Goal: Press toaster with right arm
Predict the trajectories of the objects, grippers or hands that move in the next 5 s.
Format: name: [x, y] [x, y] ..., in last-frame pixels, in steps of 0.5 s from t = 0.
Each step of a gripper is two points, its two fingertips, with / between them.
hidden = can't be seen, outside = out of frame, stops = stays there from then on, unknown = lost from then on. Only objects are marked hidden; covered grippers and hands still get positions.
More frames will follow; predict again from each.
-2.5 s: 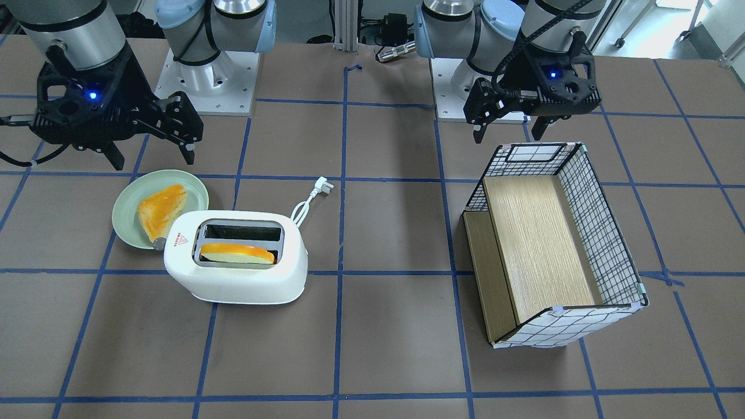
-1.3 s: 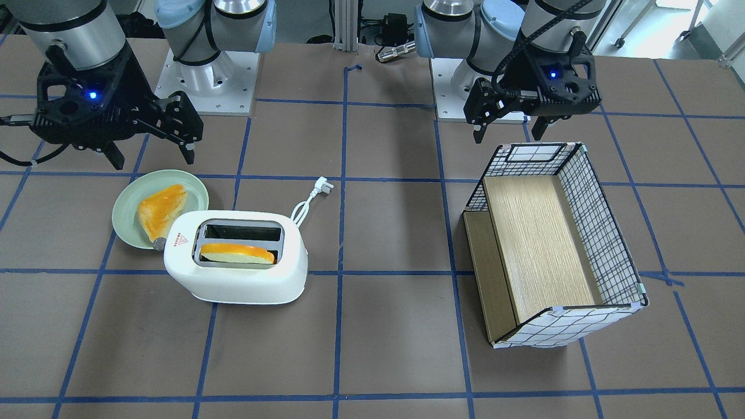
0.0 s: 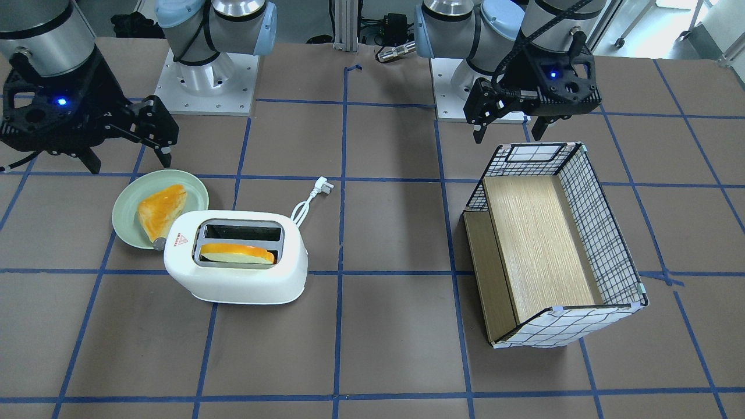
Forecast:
robot's right gripper: [166, 163]/[100, 168] [107, 173]/[42, 186] [90, 198]/[36, 217] [91, 221]/[81, 227] [121, 227]/[121, 227] [113, 234]/[113, 234] [111, 236]/[111, 236] [138, 234]/[138, 234] [149, 247]/[149, 247] stops

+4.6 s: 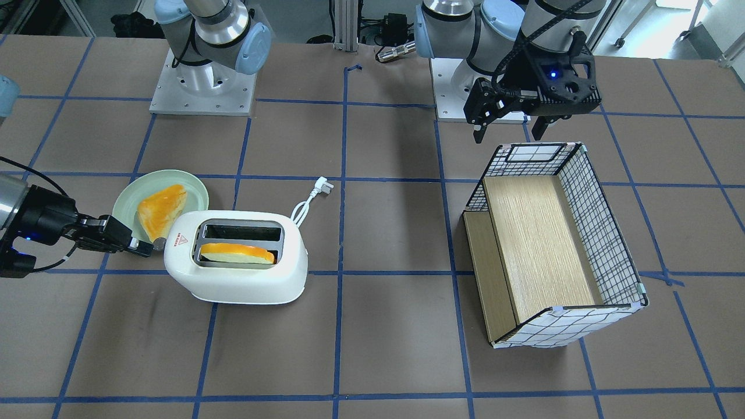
robot's right gripper: [153, 251]/[153, 251] [153, 246]/[153, 246] [159, 241]/[159, 241] [162, 243]/[162, 243] [165, 243]/[165, 243] [167, 243]/[167, 243] [168, 246]/[168, 246] [160, 246]/[160, 246] [140, 243]/[140, 243] [99, 227]/[99, 227] [61, 198]/[48, 199]

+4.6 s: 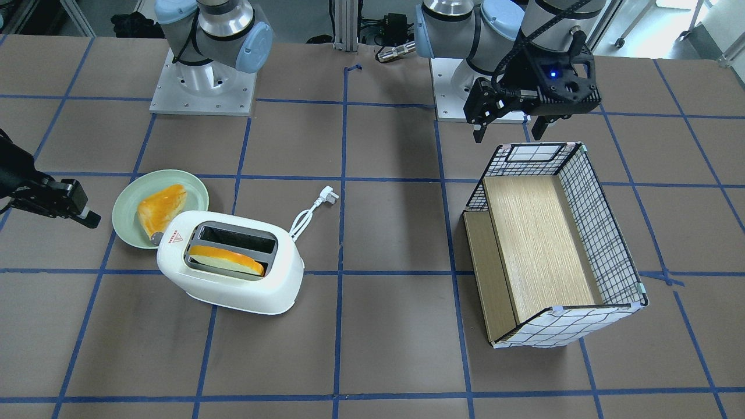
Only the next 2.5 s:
robot's right gripper: [91, 220]/[91, 220] [58, 193]/[34, 194] [84, 169]/[26, 168] [158, 161]/[98, 154] [200, 157]/[139, 154] [203, 156]/[141, 157]

